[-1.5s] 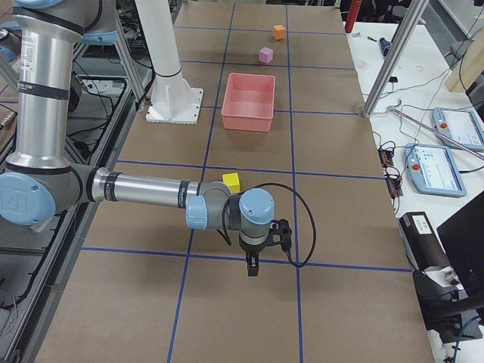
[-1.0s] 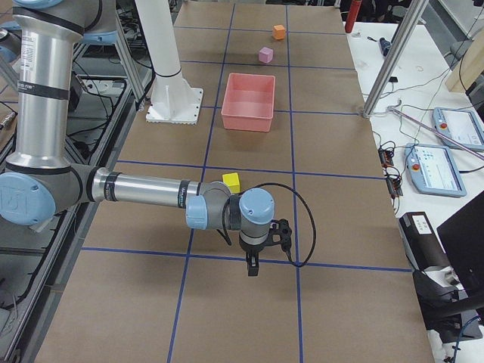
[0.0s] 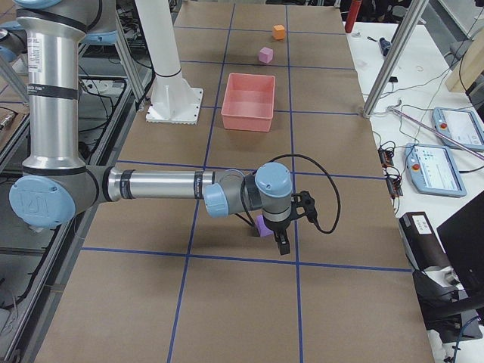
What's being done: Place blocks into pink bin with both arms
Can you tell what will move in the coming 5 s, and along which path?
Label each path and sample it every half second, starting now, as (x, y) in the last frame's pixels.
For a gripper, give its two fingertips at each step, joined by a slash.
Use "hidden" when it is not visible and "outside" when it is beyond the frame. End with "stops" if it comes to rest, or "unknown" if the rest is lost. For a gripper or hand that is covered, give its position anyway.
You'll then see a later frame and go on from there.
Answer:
orange block: (279, 32) (279, 32) (279, 32) (279, 32) (279, 32) (279, 32) (279, 32) (279, 32) (284, 34) (283, 39) (282, 46)
robot's left gripper: outside outside/(278, 6) (284, 18)/(275, 24) (282, 24)/(272, 29) (283, 25)/(273, 30) (283, 26)/(273, 31) (282, 31)/(272, 35) (281, 35)/(273, 38) (286, 36)/(279, 39) (290, 34)/(285, 37) (283, 52)/(280, 54)

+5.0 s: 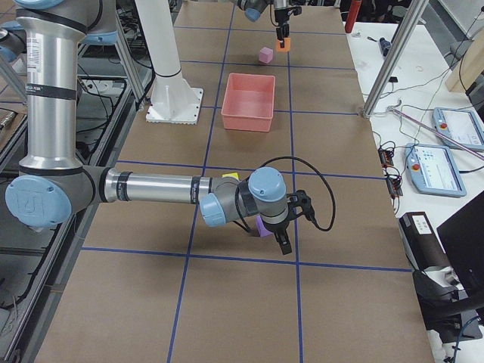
orange block: (283, 45) (274, 67) (264, 88) (257, 105) stops
robot's left gripper: (284, 50)/(281, 52) (265, 73)/(263, 77) (259, 74)/(254, 81) (263, 47)/(256, 55) (271, 41)/(264, 49) (273, 45)/(267, 53) (274, 49)/(268, 56) (274, 49)/(268, 57) (272, 51)/(267, 58) (271, 54)/(266, 61) (269, 58)/(266, 62)
robot's right gripper: (276, 225)/(286, 249) (277, 224)/(286, 249) (277, 223)/(285, 247) (278, 215)/(285, 240) (277, 209)/(284, 233) stops

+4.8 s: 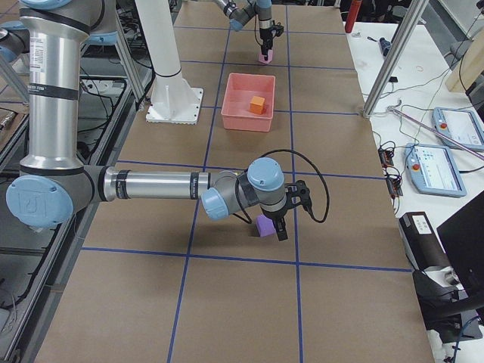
pink block: (265, 56) (259, 60) (252, 64) (245, 68) (242, 87) (240, 106) (239, 111) stops
yellow block: hidden hidden hidden hidden hidden (231, 183) (231, 183) (231, 183) (232, 185) (233, 177) (235, 164)
robot's left gripper: (270, 56)/(266, 62) (268, 55)/(265, 59) (263, 55)/(260, 58) (247, 73)/(245, 77) (244, 77)/(241, 83) (247, 72)/(243, 79) (248, 72)/(243, 79) (247, 72)/(243, 79) (247, 72)/(244, 80) (256, 63)/(250, 70) (274, 37)/(266, 44)
robot's right gripper: (276, 211)/(283, 235) (276, 211)/(283, 235) (278, 202)/(283, 226) (274, 180)/(278, 202) (257, 167)/(260, 188) (245, 161)/(245, 180) (235, 163)/(235, 181) (233, 173)/(234, 190) (232, 179)/(234, 196) (233, 178)/(235, 189) (237, 162)/(238, 172)

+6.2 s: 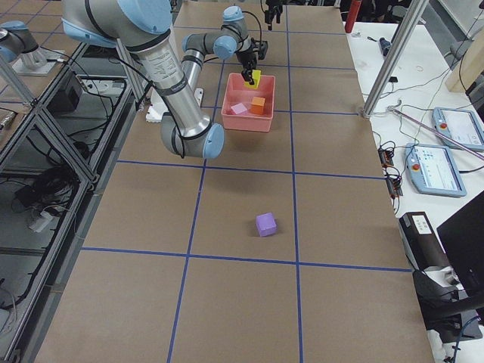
yellow block: (253, 79) (242, 87) (238, 91) stops
purple block: (265, 225) (265, 225) (265, 225) (265, 225) (265, 225) (265, 225) (265, 225) (265, 225) (267, 219) (270, 205) (276, 158)
robot's right gripper: (255, 77)/(252, 85) (255, 65)/(248, 76) (270, 75)/(267, 86) (285, 111)/(288, 125) (281, 155)/(288, 172) (268, 200)/(276, 219) (268, 213)/(274, 233) (266, 214)/(272, 234) (261, 217)/(267, 236) (270, 199)/(274, 211) (285, 153)/(286, 166)

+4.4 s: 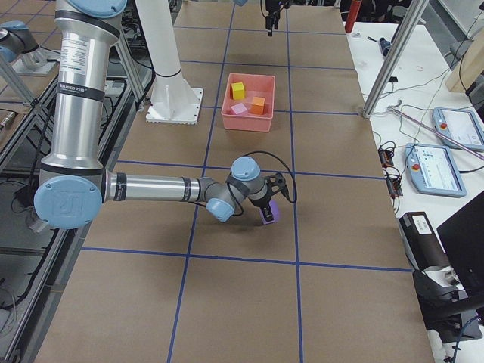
purple block: (269, 213) (275, 166) (280, 122) (267, 118) (257, 115) (259, 114) stops
robot's left gripper: (276, 32)/(270, 38) (275, 32)/(270, 38) (276, 32)/(270, 39) (276, 32)/(270, 39) (275, 33)/(269, 39) (274, 34)/(269, 40) (273, 35)/(269, 43) (276, 18)/(271, 25) outside/(268, 3) outside outside
robot's right gripper: (268, 205)/(272, 217) (284, 161)/(286, 174) (280, 115)/(278, 127) (264, 91)/(261, 100) (265, 92)/(260, 103) (281, 113)/(281, 125) (290, 152)/(296, 168) (283, 202)/(292, 223) (260, 239)/(267, 265) (260, 238)/(264, 265) (265, 250)/(269, 277)

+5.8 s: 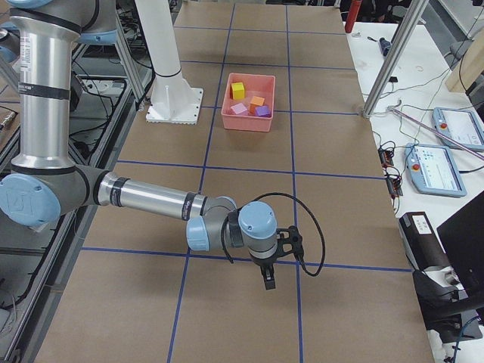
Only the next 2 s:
robot's right gripper: (265, 255)/(270, 282) (258, 257)/(262, 285) (244, 261)/(247, 289) stops

